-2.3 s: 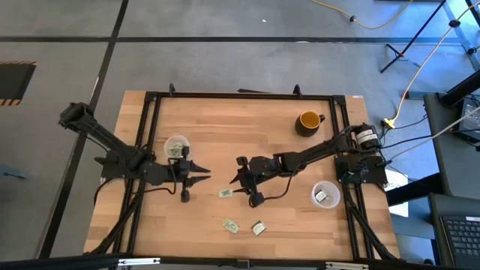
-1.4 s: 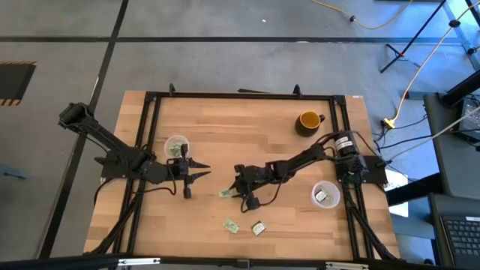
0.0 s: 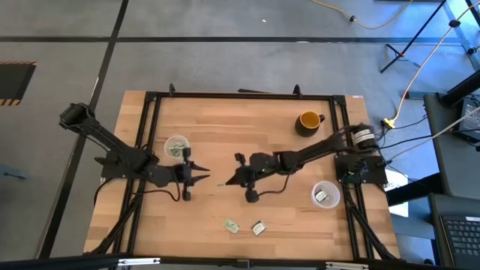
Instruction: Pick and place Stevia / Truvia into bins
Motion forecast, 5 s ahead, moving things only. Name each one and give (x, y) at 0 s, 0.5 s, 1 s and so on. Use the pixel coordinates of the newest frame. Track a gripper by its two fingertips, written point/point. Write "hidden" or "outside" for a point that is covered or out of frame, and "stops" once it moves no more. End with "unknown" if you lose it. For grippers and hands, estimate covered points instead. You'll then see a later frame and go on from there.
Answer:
green sweetener packet: (223, 184) (221, 180) (220, 180) (220, 181) (216, 179) (206, 170) hidden hidden hidden hidden (176, 149)
robot's left gripper: (210, 171)/(210, 175) (213, 176)/(213, 183) (216, 172)/(215, 180) (216, 179)/(216, 182) (216, 180)/(216, 181) (207, 168)/(207, 168) (175, 147)/(176, 147) (173, 148)/(173, 148) (174, 148)/(176, 151) (175, 150)/(178, 155) (204, 158)/(205, 165)
robot's right gripper: (226, 184)/(226, 184) (227, 180)/(227, 180) (226, 179)/(226, 179) (227, 180)/(226, 179) (227, 182)/(226, 179) (235, 185)/(232, 175) (235, 185)/(232, 176) (235, 185)/(232, 176) (242, 194)/(238, 185) (243, 196)/(239, 187) (239, 211)/(233, 203)

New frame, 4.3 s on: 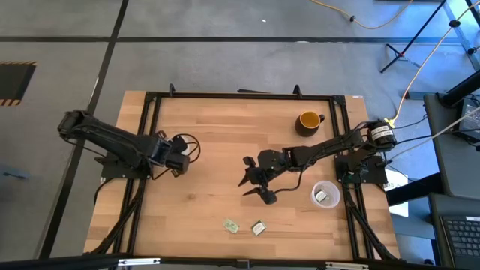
green sweetener packet: (231, 226) (231, 226) (231, 226) (231, 226) (231, 216) (230, 193) (229, 170) (228, 156) stops
robot's left gripper: (176, 150)/(178, 154) (191, 153)/(194, 160) (209, 160)/(210, 167) (209, 160)/(210, 167) (209, 162)/(210, 168) (209, 162)/(210, 169) (215, 164)/(217, 171) (221, 158)/(223, 164) (223, 161)/(225, 167) stops
robot's right gripper: (243, 196)/(239, 187) (242, 204)/(237, 196) (233, 221)/(227, 213) (230, 227)/(226, 221) (229, 224)/(228, 223) (231, 215)/(231, 214) (229, 161)/(229, 160) (227, 153)/(227, 152) (226, 153)/(226, 152) (225, 157)/(225, 156) (225, 160)/(225, 159)

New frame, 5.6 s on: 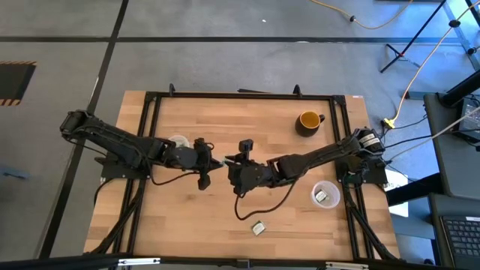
green sweetener packet: (223, 162) (208, 161) hidden hidden hidden hidden hidden (179, 149) stops
robot's left gripper: (223, 165)/(223, 165) (209, 166)/(209, 166) (177, 144)/(177, 144) (177, 146)/(177, 146) (172, 146)/(173, 148) (175, 141)/(177, 147) (205, 154)/(206, 160) (213, 165)/(213, 170) stops
robot's right gripper: (226, 161)/(226, 157) (236, 171)/(237, 160) (243, 179)/(243, 169) (243, 179)/(242, 168) (241, 179)/(241, 168) (249, 195)/(249, 185) (252, 219)/(251, 210) (261, 227)/(260, 220) stops

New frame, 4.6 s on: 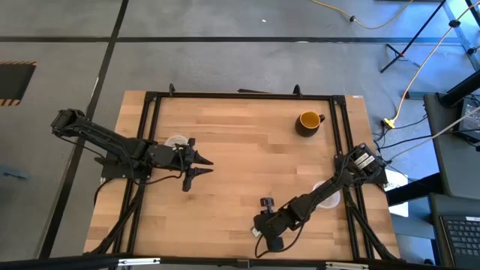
white sweetener packet: (258, 229) (258, 229) (258, 230) hidden hidden hidden (321, 199) stops
robot's right gripper: (261, 229)/(260, 223) (261, 229)/(261, 224) (261, 228)/(260, 226) (261, 227)/(261, 225) (270, 217)/(269, 214) (315, 197)/(316, 195) (331, 193)/(332, 192) (327, 195)/(329, 194) (328, 197)/(329, 196) (329, 195)/(334, 190) (294, 191)/(298, 182)

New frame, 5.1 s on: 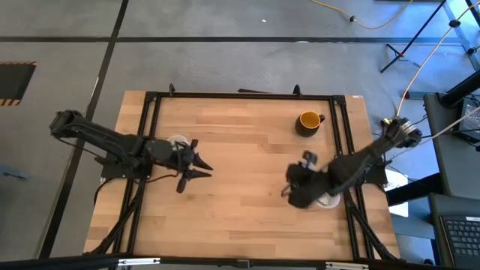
robot's left gripper: (213, 171)/(212, 176) (193, 141)/(193, 144) (181, 136)/(181, 138) (180, 138)/(180, 139) (187, 142)/(187, 143) stops
robot's right gripper: (288, 182)/(291, 174) (286, 150)/(287, 141) (295, 147)/(295, 139) (304, 146)/(304, 138) (302, 152)/(302, 144) stops

